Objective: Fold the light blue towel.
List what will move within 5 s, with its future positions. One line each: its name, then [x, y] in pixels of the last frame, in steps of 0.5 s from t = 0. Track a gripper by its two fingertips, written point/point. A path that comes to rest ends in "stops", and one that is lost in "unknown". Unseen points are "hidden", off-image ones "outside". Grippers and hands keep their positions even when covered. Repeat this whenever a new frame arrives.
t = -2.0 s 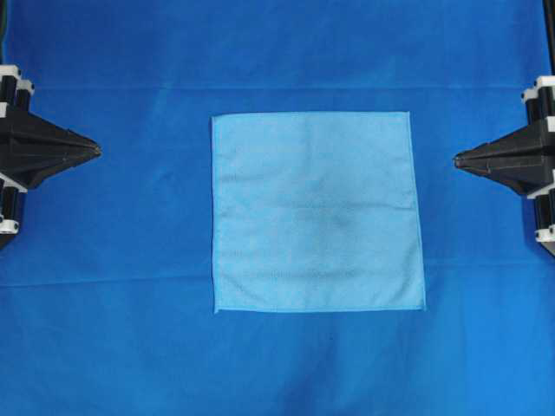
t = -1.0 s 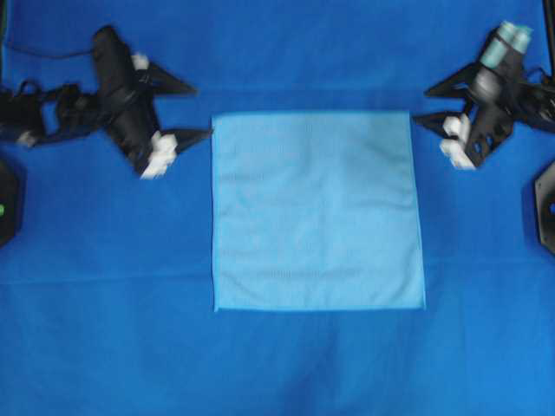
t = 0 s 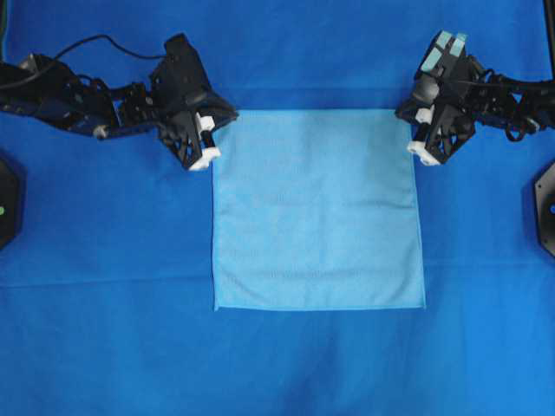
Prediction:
light blue towel: [316, 211] [316, 218] [317, 226] [317, 236] [317, 252] [318, 257] stops
robot's left gripper: [230, 116]/[232, 122] [231, 111]/[233, 115] [235, 113]/[236, 117] [227, 185]/[227, 190] [221, 254]/[221, 259] [224, 281]/[223, 285] [231, 271]/[225, 305] [226, 244]/[223, 278] [230, 213]/[229, 245] [231, 203]/[232, 233] [229, 218]/[229, 222]
robot's right gripper: [396, 117]/[403, 104] [395, 112]/[402, 98] [406, 111]/[413, 98] [418, 181]/[422, 166] [420, 267]/[422, 252] [418, 300]/[420, 285] [422, 318]/[432, 276] [419, 281]/[428, 236] [410, 221]/[426, 179] [401, 232]/[415, 191] [404, 223]/[409, 208]

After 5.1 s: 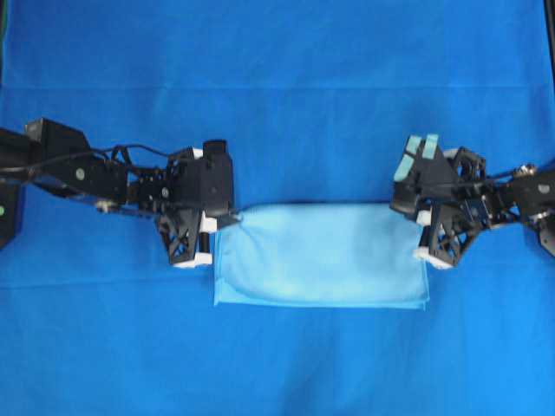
light blue towel: [320, 255] [312, 243] [319, 220] [322, 203] [325, 187] [357, 181] [408, 182] [396, 185] [357, 187] [350, 192] [342, 194]
robot's left gripper: [229, 218]/[229, 222] [219, 207]/[219, 212] [224, 201]/[223, 206] [258, 233]/[257, 239] [327, 258]/[326, 264] [338, 260]/[337, 266] [420, 270]/[419, 277] [403, 271]/[403, 277] [334, 267]/[334, 273] [332, 267]/[331, 295] [301, 257]/[297, 313]
robot's right gripper: [404, 223]/[409, 208] [414, 211]/[419, 195] [429, 208]/[434, 190] [423, 136]/[432, 119] [371, 64]/[381, 49] [336, 53]/[345, 37] [416, 60]/[427, 45] [380, 75]/[388, 59] [324, 84]/[331, 69] [315, 100]/[323, 79] [318, 114]/[334, 68]

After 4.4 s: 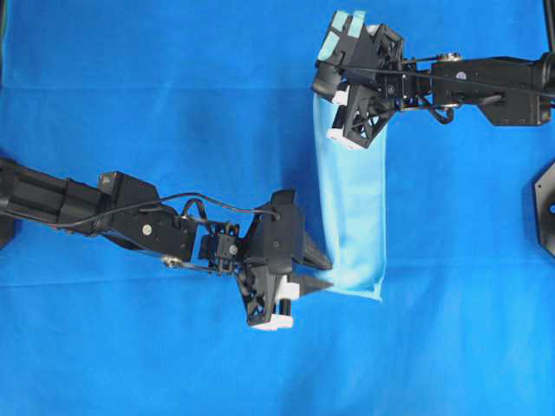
light blue towel: [351, 192] [344, 193] [337, 195] [334, 196] [334, 196] [334, 196] [334, 196] [334, 194] [335, 187] [338, 180] [338, 191]
robot's left gripper: [333, 270]/[332, 286] [312, 260]/[309, 314] [268, 209]/[267, 266] [226, 147]/[228, 203] [233, 145]/[235, 201] [280, 84]/[291, 136] [294, 73]/[310, 116] [302, 100]/[305, 108] [304, 105]/[305, 110] [307, 93]/[309, 98] [310, 108]/[312, 114]
robot's right gripper: [317, 96]/[323, 80] [314, 116]/[330, 71] [361, 129]/[376, 80] [407, 177]/[413, 128] [407, 170]/[415, 122] [394, 110]/[415, 68] [367, 113]/[387, 75] [369, 108]/[377, 92] [364, 100]/[370, 87] [372, 86]/[379, 72] [379, 111]/[385, 95]

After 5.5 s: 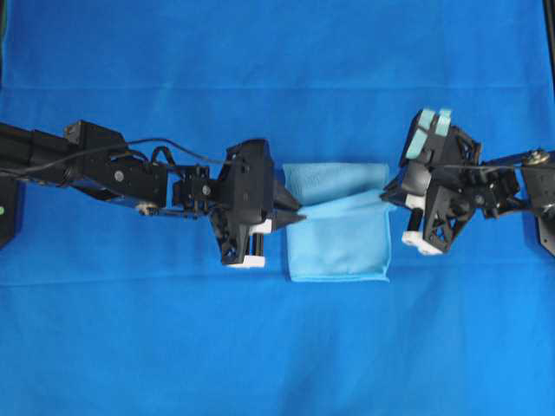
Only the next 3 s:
robot's left gripper: [302, 212]/[302, 218] [304, 260]/[303, 266] [304, 253]/[300, 284] [294, 239]/[285, 287] [234, 203]/[224, 257] [114, 156]/[105, 214] [83, 149]/[79, 203]
robot's right gripper: [386, 202]/[391, 186] [384, 246]/[388, 231] [379, 265]/[388, 231] [388, 262]/[400, 215] [419, 217]/[429, 163] [472, 178]/[483, 123] [478, 162]/[493, 112]

